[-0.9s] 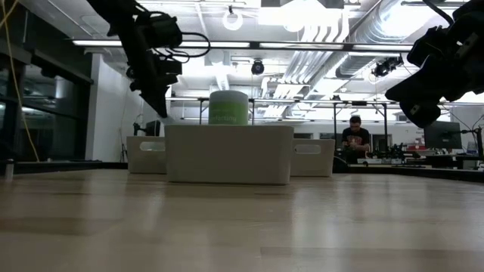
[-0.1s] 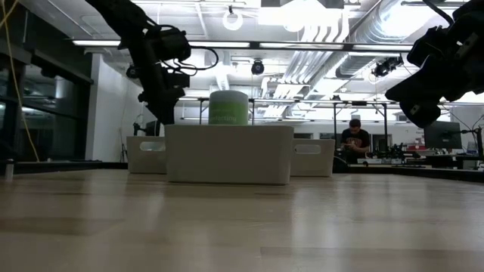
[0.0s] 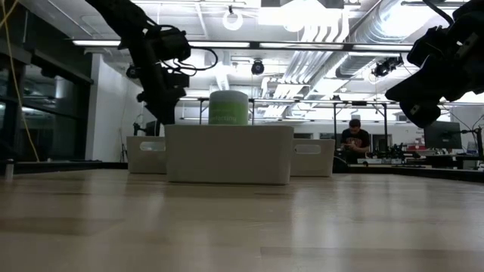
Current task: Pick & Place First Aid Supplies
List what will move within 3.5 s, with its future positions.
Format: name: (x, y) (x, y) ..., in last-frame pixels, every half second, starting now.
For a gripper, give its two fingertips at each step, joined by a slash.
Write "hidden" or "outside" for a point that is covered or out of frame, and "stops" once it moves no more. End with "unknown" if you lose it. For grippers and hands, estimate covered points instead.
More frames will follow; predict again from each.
robot's left gripper: (169, 128)/(173, 129) (185, 119)/(191, 115) (220, 67)/(225, 58) (179, 73)/(182, 64) (137, 85)/(135, 75) (127, 77)/(124, 65) stops

